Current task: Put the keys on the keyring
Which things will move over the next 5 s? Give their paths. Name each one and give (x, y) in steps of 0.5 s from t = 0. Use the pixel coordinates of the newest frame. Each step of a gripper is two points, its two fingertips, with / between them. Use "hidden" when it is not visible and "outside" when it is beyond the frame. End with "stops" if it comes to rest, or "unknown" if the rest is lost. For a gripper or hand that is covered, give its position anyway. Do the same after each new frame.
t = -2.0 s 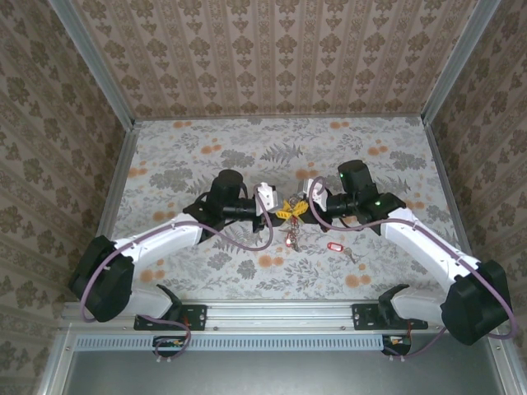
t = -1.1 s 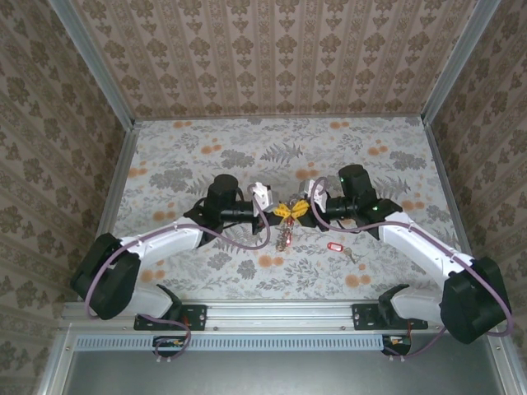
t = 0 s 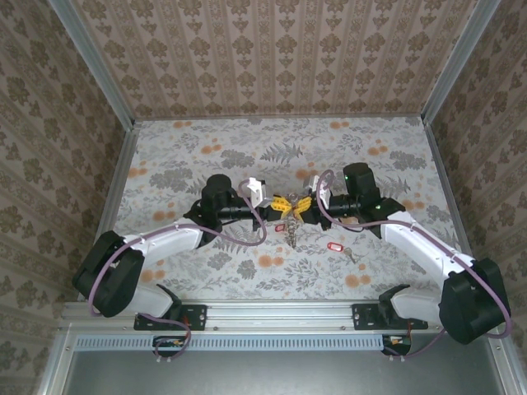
key with red tag: (283, 228) (285, 231) (285, 232) (285, 232) (286, 233) (282, 236) (275, 233) (278, 233) (292, 233) (291, 237) (290, 237)
robot's left gripper: (290, 208)/(290, 208) (289, 212)/(289, 212) (290, 215)/(290, 215) (289, 214)/(290, 216) (289, 216)/(289, 218) (289, 217)/(289, 217) (288, 210)/(288, 210) (290, 210)/(290, 210) (290, 211)/(290, 212) stops

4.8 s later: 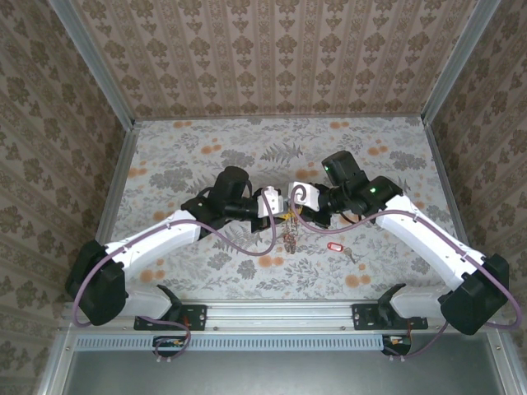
metal disc keyring holder: (291, 225) (292, 225) (292, 225) (301, 228) (302, 233) (307, 235) (308, 235) (308, 235) (309, 234) (306, 232) (304, 230)
key with red tag: (289, 239) (292, 234) (293, 230) (291, 236) (284, 223) (283, 223) (285, 224) (286, 224) (318, 238) stops
robot's left gripper: (290, 215)/(290, 215) (291, 216)/(291, 216) (289, 216)/(289, 216) (300, 216)/(300, 216) (321, 227)/(321, 227) (326, 227)/(324, 234) (294, 203)/(299, 210) (286, 218)/(293, 221) (289, 225)/(295, 226) (287, 223)/(293, 224) (285, 222)/(290, 222)
robot's right gripper: (293, 214)/(293, 213) (294, 216)/(294, 211) (298, 212)/(300, 204) (333, 190)/(342, 187) (355, 202)/(364, 206) (341, 212)/(349, 217) (325, 220)/(334, 223) (326, 228)/(335, 231) (324, 229)/(330, 231) (322, 228)/(327, 230) (320, 224)/(323, 226)

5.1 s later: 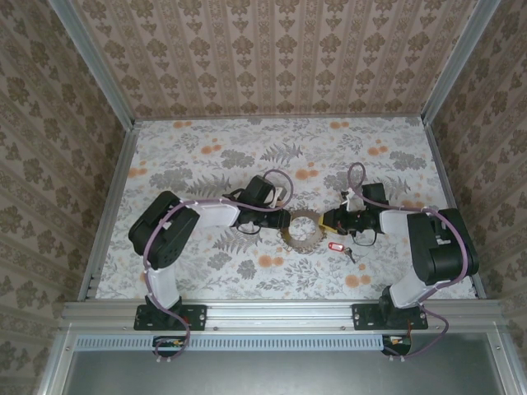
metal disc keyring holder: (303, 230) (302, 227) (303, 227) (305, 228) (306, 225) (296, 196) (288, 179) (284, 170) (282, 164) (281, 156) (285, 160)
key with red tag: (317, 239) (318, 240) (318, 241) (319, 242) (319, 241) (314, 216) (306, 202) (307, 193) (305, 189) (301, 181) (301, 188)
robot's left gripper: (283, 222)/(288, 222) (280, 221)/(285, 221) (277, 216)/(283, 217) (285, 222)/(291, 222) (281, 217)/(287, 217) (225, 185)/(251, 186) (253, 186)/(267, 184) (268, 175)/(273, 173) (271, 167)/(271, 167) (266, 155)/(267, 155) (270, 157)/(271, 157)
robot's right gripper: (319, 223)/(322, 224) (318, 218)/(320, 220) (319, 218)/(321, 220) (315, 222)/(320, 225) (318, 219)/(319, 219) (316, 190)/(317, 190) (302, 175)/(302, 176) (300, 170)/(301, 171) (303, 170)/(306, 172) (327, 187)/(332, 185) (300, 199)/(302, 196)

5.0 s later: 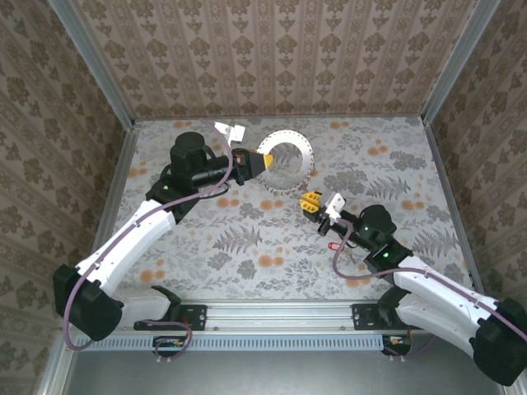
metal disc keyring holder: (285, 160) (286, 161) (285, 162) (285, 162) (285, 162) (285, 162) (285, 162) (285, 162) (285, 161) (283, 166) (280, 174)
robot's right gripper: (300, 199)/(302, 196) (298, 194)/(302, 190) (301, 189)/(304, 186) (301, 193)/(304, 189) (304, 197)/(307, 193) (300, 192)/(303, 188) (299, 191)/(302, 187) (297, 190)/(301, 185) (300, 186)/(303, 184) stops

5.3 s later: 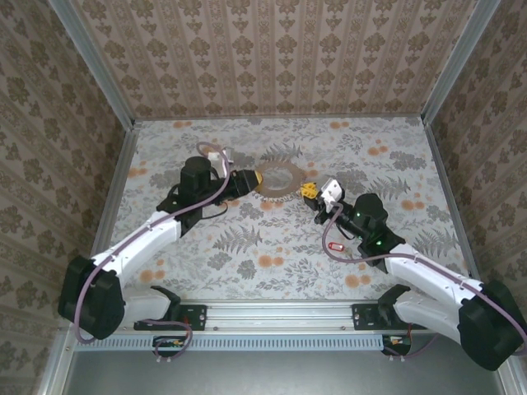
metal disc keyring holder: (278, 179) (282, 194) (286, 209) (285, 223) (282, 232) stops
key with red tag: hidden hidden (284, 221) (277, 227) (269, 234) (270, 238) stops
robot's left gripper: (256, 178)/(260, 177) (258, 209)/(263, 206) (247, 219)/(260, 212) (228, 195)/(245, 198) (248, 201)/(256, 209) (267, 215)/(269, 221) (279, 219)/(280, 224) (283, 223)/(283, 227) (281, 220)/(282, 227) (282, 224)/(282, 227) (283, 224)/(284, 227)
robot's right gripper: (302, 188)/(302, 187) (295, 202)/(295, 202) (294, 202)/(295, 201) (280, 222)/(280, 221) (286, 222)/(286, 221) stops

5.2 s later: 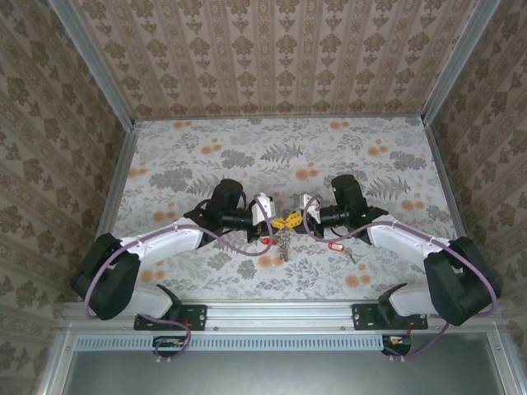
robot's right gripper: (285, 225)/(285, 224) (286, 225)/(287, 222) (287, 225)/(287, 221) (288, 223)/(288, 223) (290, 225)/(290, 224) (295, 221)/(297, 213) (344, 212)/(350, 214) (341, 248)/(350, 250) (340, 247)/(349, 247) (341, 249)/(348, 249) (339, 246)/(340, 246)

